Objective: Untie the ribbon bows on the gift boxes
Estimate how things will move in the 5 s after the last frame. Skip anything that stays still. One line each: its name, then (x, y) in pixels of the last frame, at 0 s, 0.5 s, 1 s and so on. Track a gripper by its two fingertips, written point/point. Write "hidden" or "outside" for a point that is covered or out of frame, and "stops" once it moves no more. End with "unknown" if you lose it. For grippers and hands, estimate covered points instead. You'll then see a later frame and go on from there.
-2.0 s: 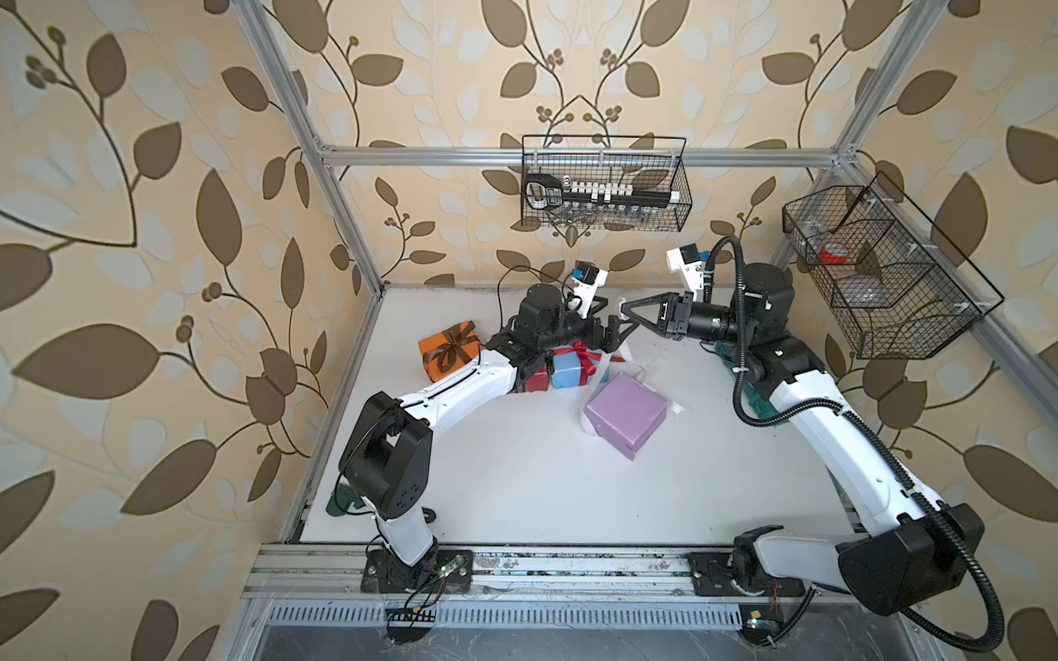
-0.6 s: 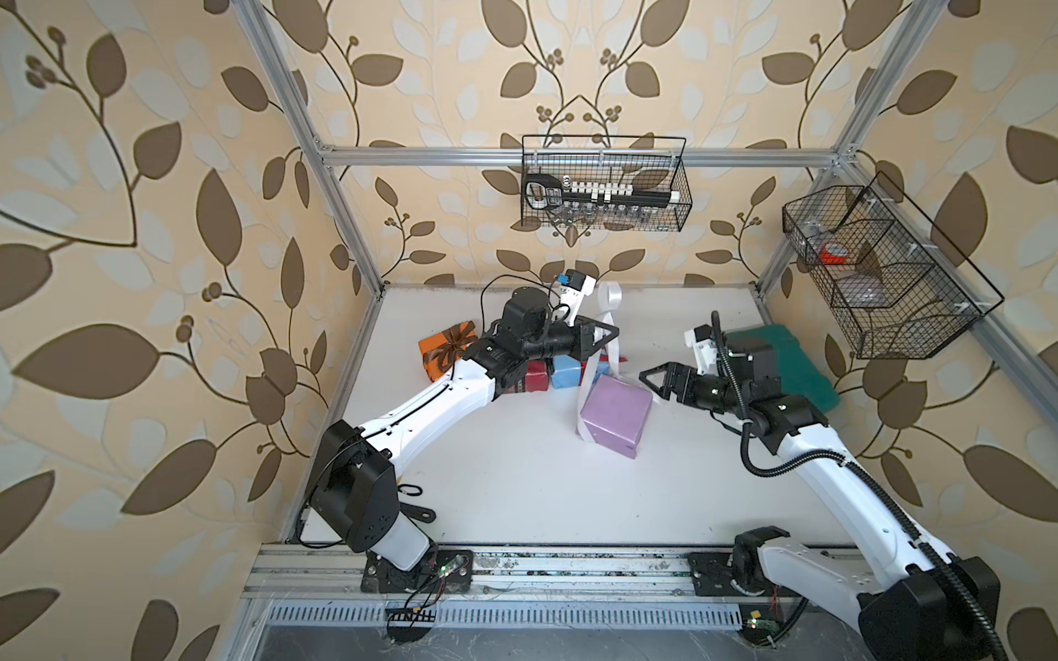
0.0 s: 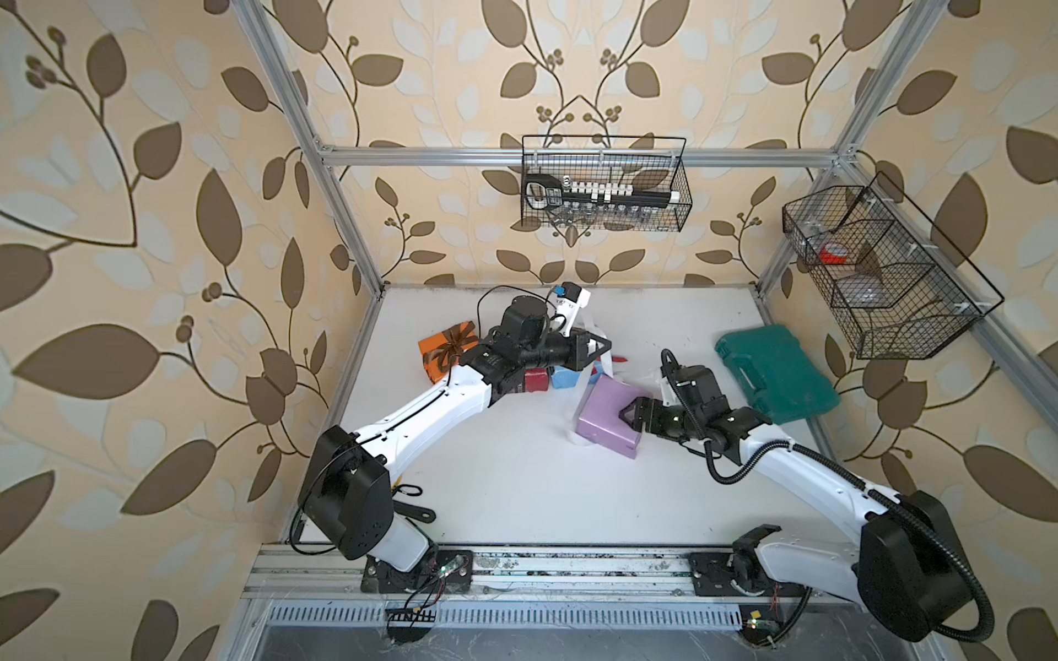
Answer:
purple gift box: (612, 415) (615, 415) (613, 415) (612, 415) (612, 416) (612, 416) (612, 416) (612, 416) (618, 417) (640, 418) (655, 416)
white ribbon: (593, 373) (586, 369) (561, 357) (532, 364) (514, 369) (499, 370) (498, 380) (506, 403) (514, 408) (527, 411) (534, 398)
robot's left gripper: (610, 344)/(611, 344) (610, 319)/(611, 320) (542, 299)/(542, 299) (467, 307)/(468, 307) (428, 309)/(430, 309) (384, 313)/(385, 313) (380, 310)/(382, 310) (456, 332)/(457, 332) (461, 334)/(462, 333) (461, 335)/(462, 334) (448, 329)/(449, 328)
robot's right gripper: (621, 415)/(649, 423) (621, 412)/(652, 422) (621, 405)/(652, 416) (628, 400)/(659, 412) (630, 398)/(661, 410) (630, 398)/(661, 410) (631, 399)/(663, 409) (587, 393)/(623, 390) (576, 407)/(611, 396) (612, 405)/(647, 395) (615, 394)/(652, 385)

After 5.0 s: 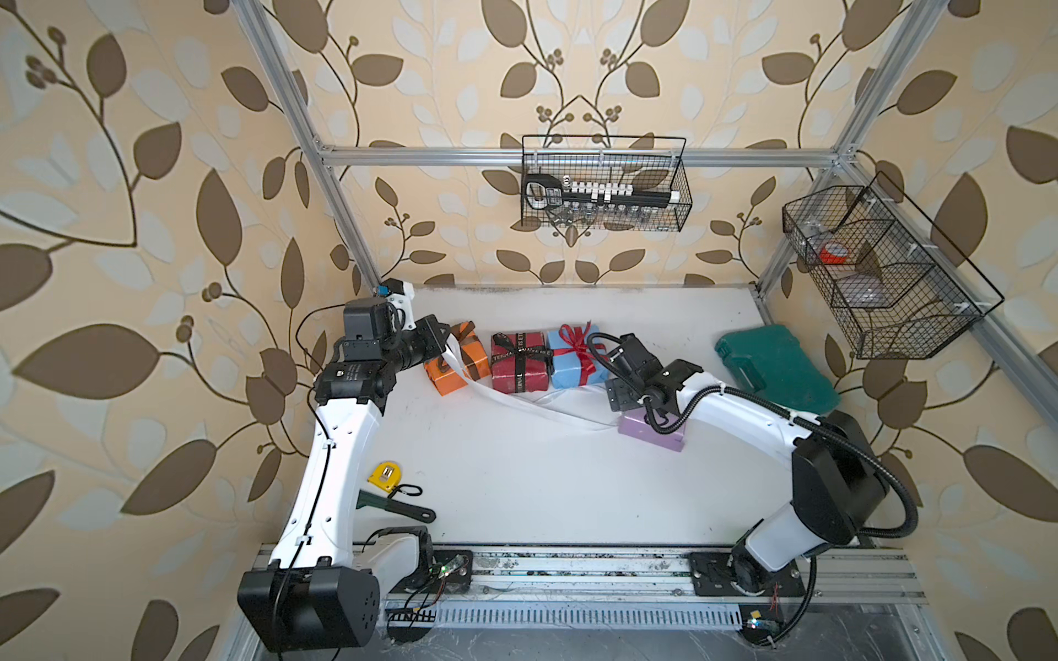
white ribbon: (534, 398) (544, 400) (551, 402) (557, 399) (567, 392) (542, 388) (501, 408) (501, 439) (508, 461) stops
robot's left gripper: (448, 329)/(449, 328) (509, 325)/(510, 324) (527, 323)/(528, 322) (527, 323)/(527, 322) (517, 333)/(518, 333) (459, 309)/(460, 308) (433, 311)/(434, 310) (428, 372)/(461, 355) (400, 382)/(439, 362) (422, 380)/(457, 363) (491, 383)/(522, 378)
robot's right gripper: (616, 394)/(652, 385) (551, 391)/(580, 365) (508, 390)/(528, 354) (508, 362)/(509, 361) (528, 353)/(529, 352) (465, 328)/(466, 327) (425, 337)/(426, 335) (464, 405)/(465, 404) (463, 445)/(474, 433) (476, 416)/(506, 385) (559, 418)/(575, 408)

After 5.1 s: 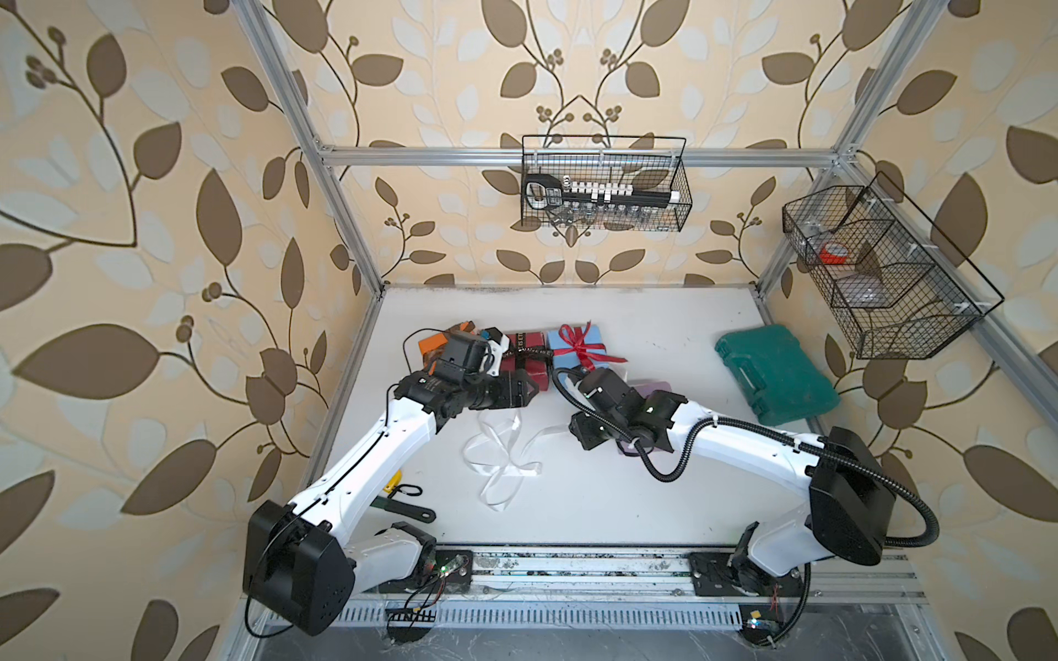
purple gift box: (645, 416) (656, 411) (660, 409) (664, 407) (672, 403) stops
white ribbon: (509, 456) (512, 456) (512, 456) (509, 453) (488, 445) (471, 440) (471, 444) stops
light blue gift box: (577, 357) (577, 357) (577, 357) (577, 357) (577, 357) (577, 357) (577, 357) (576, 361) (576, 378) (579, 405) (575, 408)
red ribbon: (582, 352) (582, 352) (582, 352) (582, 352) (582, 352) (582, 352) (582, 352) (581, 357) (579, 375) (575, 405) (572, 408)
robot's left gripper: (507, 392)/(537, 389) (531, 431)/(565, 438) (539, 432)/(567, 443) (543, 435)/(544, 435) (479, 422)/(480, 421) (424, 437)/(457, 413) (483, 401)/(517, 382) (509, 407)/(541, 391) (512, 409)/(544, 392) (527, 418)/(559, 402) (533, 408)/(565, 393)
robot's right gripper: (571, 428)/(583, 422) (612, 417)/(627, 415) (609, 413)/(623, 412) (614, 410)/(628, 410) (627, 406)/(642, 406) (616, 383)/(635, 383) (586, 334)/(608, 332) (569, 321)/(588, 316) (574, 350)/(588, 346) (587, 388)/(602, 387) (601, 396)/(618, 393)

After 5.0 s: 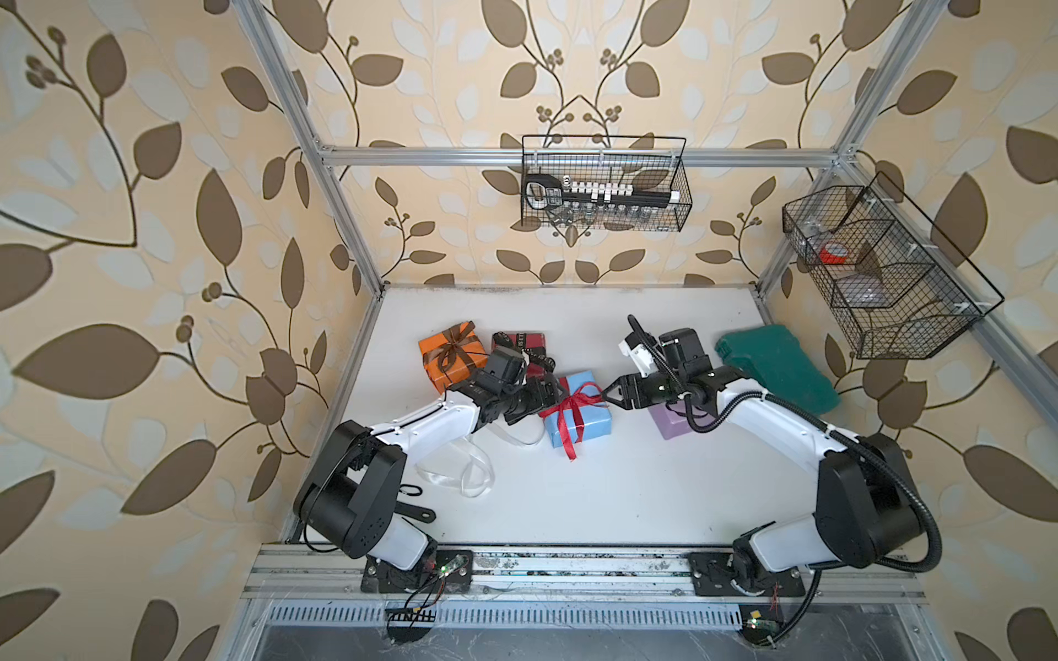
light blue gift box: (575, 408) (574, 408) (574, 408) (574, 408) (574, 408) (578, 411) (586, 418) stops
robot's left gripper: (533, 408)/(565, 393) (522, 422)/(556, 412) (536, 437)/(567, 430) (545, 449)/(569, 445) (556, 444)/(569, 441) (562, 443)/(563, 442) (538, 429)/(539, 429) (498, 414)/(499, 414) (478, 410)/(479, 410) (462, 420)/(495, 401) (482, 419)/(515, 402)
robot's right gripper: (601, 396)/(618, 393) (592, 412)/(610, 404) (598, 412)/(600, 411) (597, 411)/(598, 411) (597, 409)/(598, 408) (599, 406)/(600, 405) (632, 393)/(633, 393) (665, 387)/(667, 387) (696, 380)/(698, 381) (684, 376)/(712, 383) (647, 370)/(673, 375)

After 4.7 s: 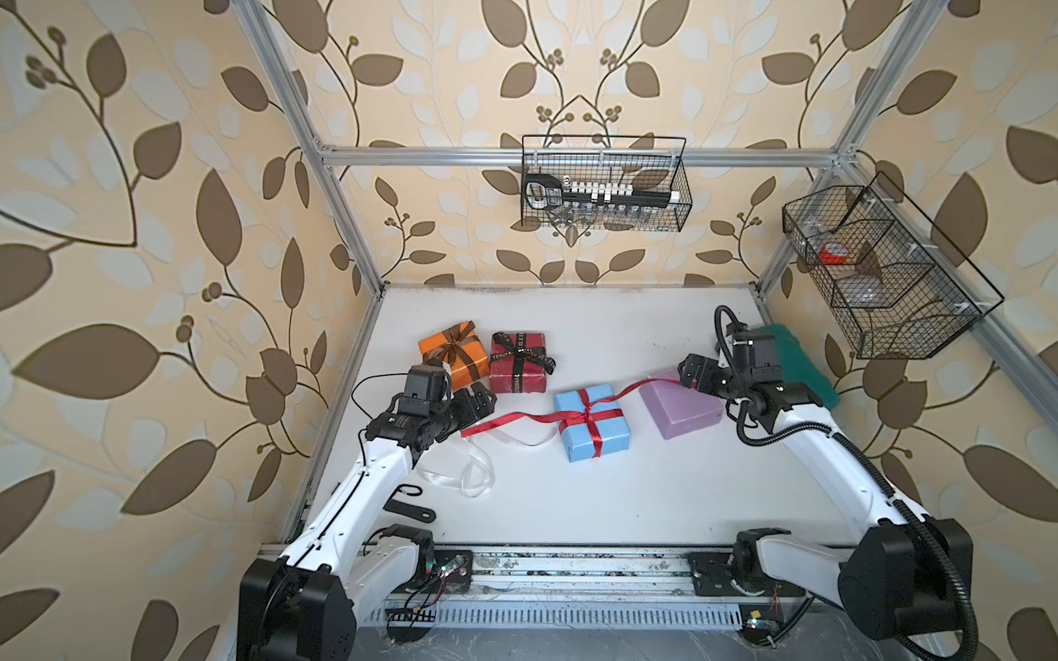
red ribbon: (584, 415) (584, 415) (584, 415) (585, 415) (586, 415) (587, 414) (587, 413) (585, 411) (579, 408) (554, 431) (554, 451)
robot's left gripper: (460, 418)/(494, 398) (511, 432)/(542, 419) (531, 445)/(562, 434) (534, 439)/(564, 428) (541, 438)/(572, 427) (541, 438)/(572, 427) (541, 438)/(572, 427) (534, 441)/(567, 430) (528, 434)/(562, 424) (467, 418)/(500, 397) (466, 417)/(499, 395)
robot's right gripper: (680, 367)/(719, 379) (613, 394)/(631, 393) (582, 427)/(597, 421) (583, 424)/(597, 419) (582, 422)/(592, 421) (577, 421)/(584, 422) (581, 398)/(584, 399) (576, 397)/(578, 398) (569, 365)/(570, 365) (534, 411)/(536, 408) (555, 404)/(578, 395)

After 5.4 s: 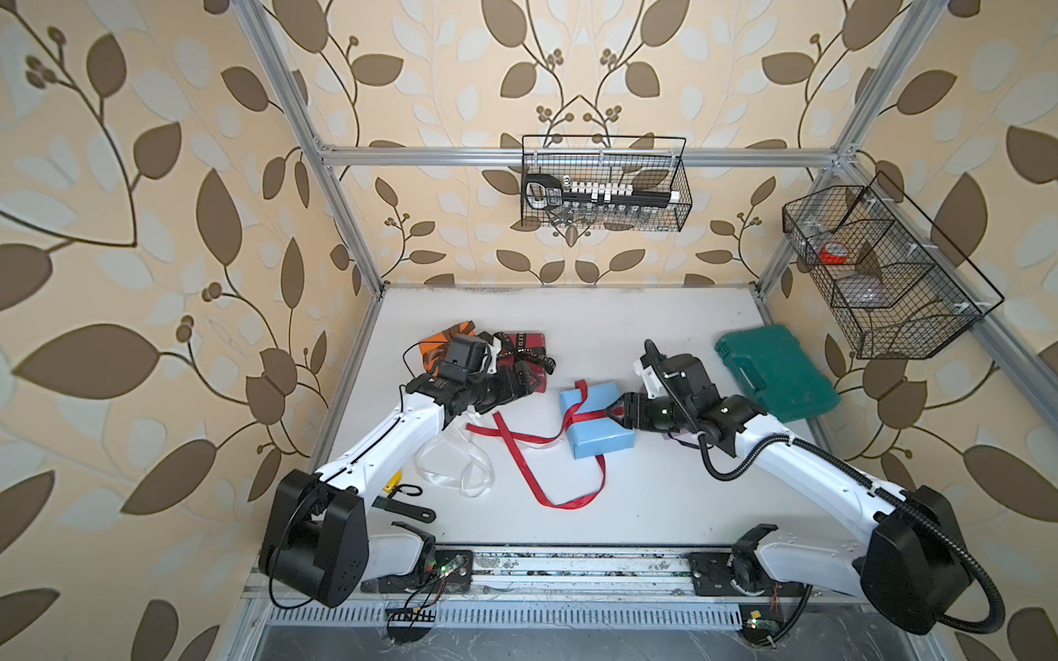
robot's left gripper: (507, 395)/(539, 381) (570, 378)/(601, 371) (572, 396)/(601, 388) (561, 412)/(591, 404) (552, 415)/(582, 409) (554, 418)/(580, 413) (555, 418)/(581, 414) (555, 419)/(582, 414) (551, 414)/(579, 410) (558, 417)/(573, 415) (562, 418)/(576, 416)
robot's right gripper: (606, 412)/(627, 415) (609, 432)/(623, 444) (611, 406)/(623, 420) (625, 390)/(637, 401) (602, 408)/(614, 416) (587, 407)/(600, 414) (576, 403)/(585, 411) (584, 406)/(590, 413) (596, 408)/(606, 413) (592, 404)/(599, 407) (577, 405)/(581, 408)

